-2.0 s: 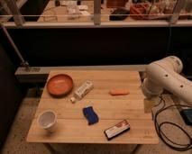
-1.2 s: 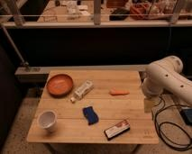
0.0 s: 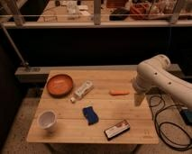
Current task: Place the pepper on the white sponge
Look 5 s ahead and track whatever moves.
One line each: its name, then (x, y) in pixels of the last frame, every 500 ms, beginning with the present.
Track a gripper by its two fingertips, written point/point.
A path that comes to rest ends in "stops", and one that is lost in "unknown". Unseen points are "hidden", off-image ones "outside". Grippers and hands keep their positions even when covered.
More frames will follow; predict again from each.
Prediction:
robot's right gripper: (137, 105)/(132, 84) (133, 102)/(128, 82) (130, 100)/(125, 81) (127, 100)/(121, 81) (125, 99)/(119, 81) (123, 99)/(118, 82) (122, 99)/(117, 82) (121, 99)/(116, 83) (121, 100)/(115, 84) (120, 101)/(115, 85) (120, 102)/(115, 86)

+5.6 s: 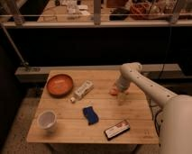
orange carrot-shaped toy vegetable: (119, 93) (119, 93) (119, 93) (120, 94) (120, 94) (119, 94) (118, 94) (117, 94) (118, 96) (118, 99) (122, 102)
robot's right gripper: (120, 102)/(114, 87) (119, 102)/(113, 87) (118, 102)/(113, 88) (116, 98)/(113, 92) (115, 95)/(114, 93) (114, 95)/(113, 93) (114, 97)/(112, 92) (116, 101)/(110, 90) (114, 102)/(109, 93) (113, 101)/(109, 95) (112, 103)/(106, 94)

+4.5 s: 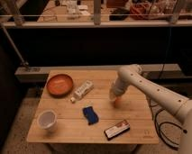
orange carrot-shaped toy vegetable: (118, 99) (122, 102) (123, 102) (122, 101) (121, 101) stops
robot's right gripper: (113, 101)/(109, 95) (112, 103)/(106, 94) (116, 106)/(107, 92) (121, 108)/(110, 92) (118, 108)/(107, 92) (121, 109)/(111, 93) (121, 109)/(110, 93) (121, 110)/(111, 94) (122, 112)/(111, 96) (122, 113)/(111, 97) (122, 114)/(111, 98)

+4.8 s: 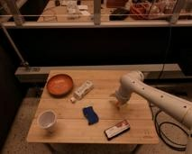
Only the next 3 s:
orange carrot-shaped toy vegetable: (120, 101) (120, 101) (119, 101) (118, 101) (117, 101) (113, 102) (111, 102)
robot's right gripper: (122, 114)/(111, 98) (123, 115)/(111, 99) (121, 114)/(113, 103) (118, 110)/(116, 107) (116, 109)/(113, 106) (112, 109)/(109, 106) (109, 109)/(108, 107)

